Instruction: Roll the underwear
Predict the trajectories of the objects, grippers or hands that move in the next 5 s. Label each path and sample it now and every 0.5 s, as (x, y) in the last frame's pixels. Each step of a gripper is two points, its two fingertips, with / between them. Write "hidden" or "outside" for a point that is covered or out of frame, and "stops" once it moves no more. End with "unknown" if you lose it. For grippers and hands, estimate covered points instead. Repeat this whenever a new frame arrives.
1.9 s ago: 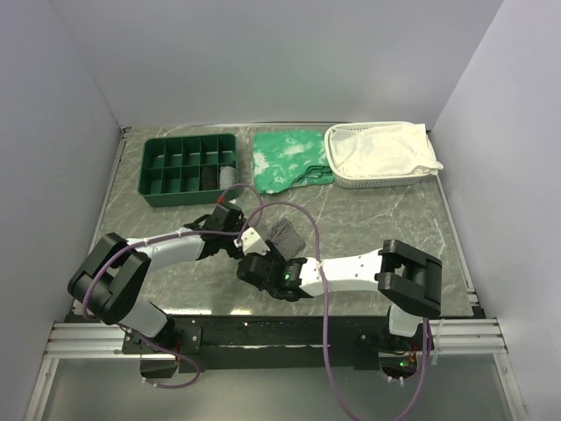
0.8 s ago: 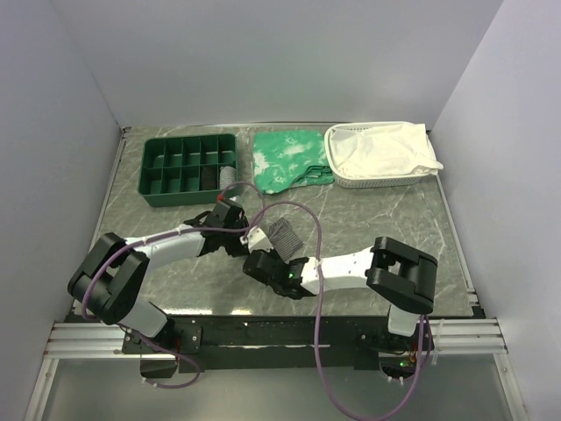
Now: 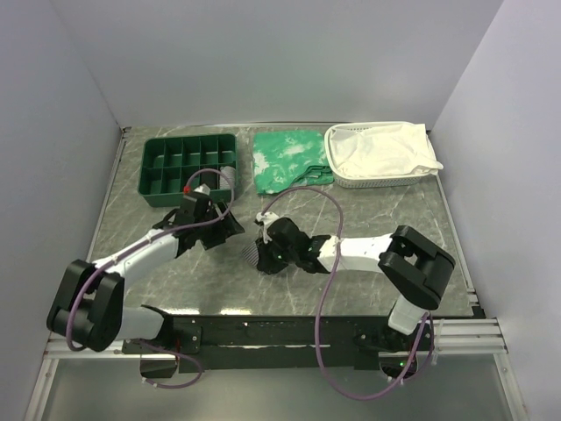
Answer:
robot's left gripper: (225, 240)/(243, 229) (230, 246)/(247, 238) (235, 254)/(251, 249) (242, 258)/(259, 254) (240, 254)/(257, 247) (249, 251)/(261, 245) (254, 249)/(261, 246) (255, 250)/(262, 247) (256, 250)/(264, 248) (256, 250)/(264, 248) (252, 251)/(268, 246)
robot's right gripper: (258, 268)/(261, 266) (258, 268)/(261, 268) (262, 266)/(263, 265) (264, 263)/(265, 264) (265, 262)/(266, 263) (265, 260)/(266, 261) (265, 257)/(270, 259) (265, 256)/(276, 250) (267, 264)/(279, 256) (265, 266)/(273, 261) (266, 264)/(269, 263)

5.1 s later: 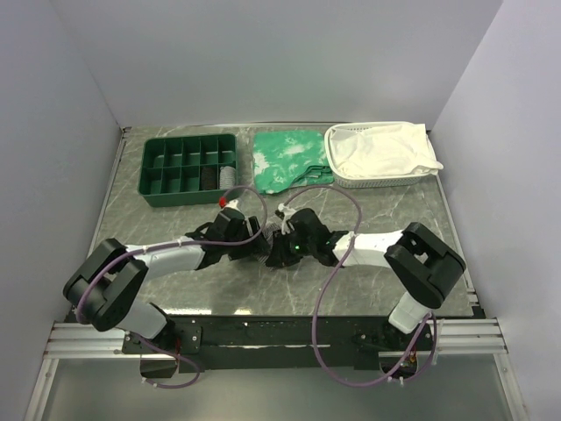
robot's left gripper: (250, 252)/(269, 246) (238, 254)/(259, 246) (237, 255)/(257, 248) (238, 250)/(258, 243) (243, 248)/(261, 240) (253, 245)/(262, 240) (256, 243)/(263, 239) (257, 243)/(264, 241) (258, 246)/(264, 244) stops
robot's right gripper: (267, 263)/(270, 262) (266, 261)/(267, 261) (269, 259)/(271, 259) (269, 257)/(271, 258) (269, 257)/(271, 258) (269, 257)/(271, 258) (276, 245)/(284, 246) (281, 248)/(294, 244) (265, 268)/(277, 259) stops

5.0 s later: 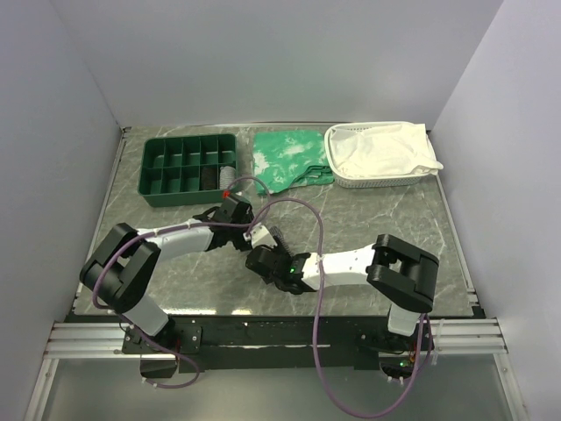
grey striped underwear: (273, 245) (268, 246) (257, 253) (254, 253) (251, 257) (251, 259) (255, 258) (258, 256) stops
robot's left gripper: (260, 246)/(266, 244) (247, 248)/(263, 240) (230, 244)/(249, 231) (222, 253)/(240, 242) (228, 261)/(246, 250) (237, 256)/(247, 249) (245, 249)/(251, 245) (251, 246)/(257, 243) (252, 247)/(257, 245) (252, 247)/(257, 245) (245, 250)/(260, 243)
robot's right gripper: (266, 266)/(279, 258) (268, 263)/(271, 261) (257, 269)/(260, 267) (254, 268)/(257, 267) (252, 270)/(255, 270) (252, 273)/(254, 273) (255, 271)/(260, 272) (256, 263)/(268, 257) (257, 264)/(271, 257) (259, 263)/(264, 261) (262, 262)/(263, 262)

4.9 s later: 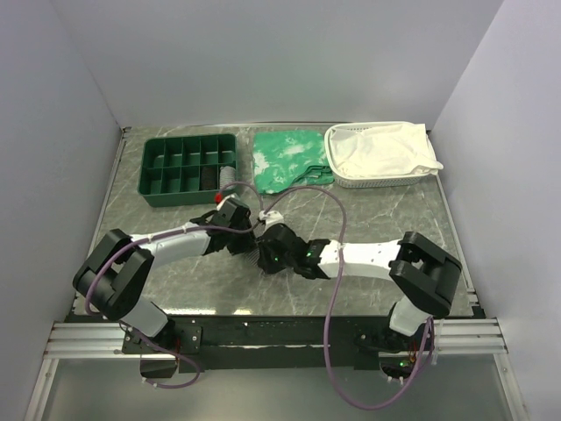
grey striped underwear: (259, 255) (261, 255) (262, 256) (263, 257) (263, 257) (268, 255) (275, 251) stops
robot's left gripper: (249, 248)/(259, 244) (232, 244)/(253, 233) (230, 252)/(249, 241) (242, 251)/(260, 242) (250, 251)/(264, 244) (259, 245)/(267, 241) (267, 243)/(275, 240) stops
robot's right gripper: (261, 263)/(262, 262) (262, 261)/(263, 261) (264, 260)/(265, 261) (265, 260)/(266, 261) (266, 260)/(267, 261) (268, 256)/(276, 258) (275, 265)/(289, 261) (274, 259)/(290, 253) (267, 261)/(283, 254) (271, 265)/(287, 258) (271, 262)/(282, 257)

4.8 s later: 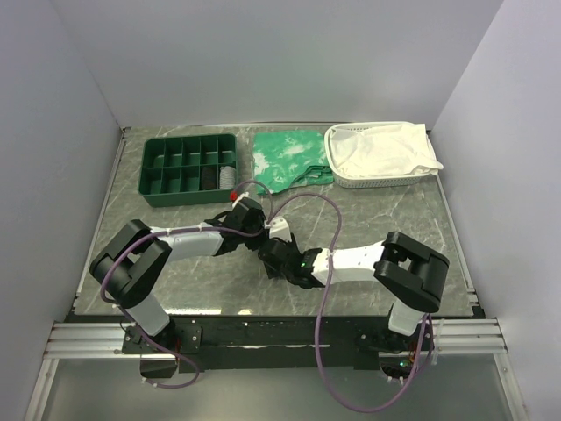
grey striped underwear: (276, 247) (276, 247) (278, 246) (271, 224) (262, 197) (257, 188) (255, 194) (259, 194) (262, 195) (265, 195) (268, 195)
green compartment tray: (188, 169) (188, 169) (188, 169) (188, 169) (188, 169) (188, 169) (188, 169) (187, 169) (176, 173) (168, 186) (190, 194)
light grey rolled garment: (227, 177) (227, 177) (227, 177) (227, 177) (227, 177) (227, 177) (227, 177) (225, 174) (215, 168) (206, 169) (230, 179)
black rolled garment: (209, 178) (209, 178) (209, 178) (209, 178) (209, 178) (209, 178) (209, 178) (207, 176) (199, 174) (193, 180) (216, 189)
robot's left gripper: (270, 243)/(278, 240) (270, 243)/(278, 239) (257, 245)/(274, 236) (215, 212)/(236, 197) (174, 207)/(195, 188) (154, 182)/(169, 160) (149, 169)/(165, 148) (151, 183)/(168, 162) (153, 194)/(169, 172) (161, 217)/(179, 195) (184, 225)/(205, 208)
robot's right gripper: (270, 263)/(285, 257) (273, 260)/(280, 258) (278, 262)/(285, 260) (288, 255)/(295, 253) (271, 215)/(278, 214) (262, 204)/(270, 203) (264, 210)/(271, 209) (269, 211)/(276, 210) (271, 211)/(279, 210) (275, 212)/(282, 211) (278, 213)/(285, 212)

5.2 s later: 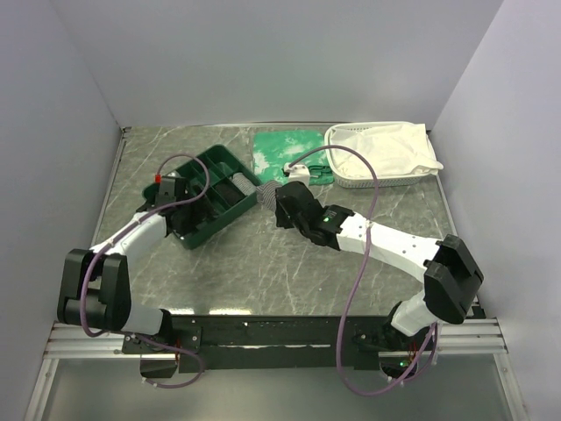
grey striped underwear: (269, 196) (263, 191) (232, 192) (215, 199) (206, 199) (204, 200) (203, 201) (206, 204) (209, 207) (212, 210) (215, 213)
green compartment tray: (202, 196) (203, 197) (203, 197) (203, 197) (203, 197) (203, 197) (204, 198) (206, 201) (208, 204) (210, 208) (211, 211)
robot's left gripper: (194, 228)/(216, 212) (190, 211)/(214, 195) (154, 209)/(176, 187) (150, 211)/(172, 189) (148, 212)/(170, 189) (146, 213)/(168, 191) (148, 215)/(168, 193) (149, 219)/(170, 197) (151, 221)/(171, 199) stops
robot's right gripper: (278, 212)/(285, 211) (274, 207)/(281, 205) (246, 206)/(252, 203) (231, 210)/(236, 205) (224, 209)/(230, 204) (219, 211)/(224, 206) (215, 213)/(220, 209) (217, 213)/(222, 209) (220, 217)/(225, 213) (223, 225)/(231, 220) (225, 228)/(240, 217)

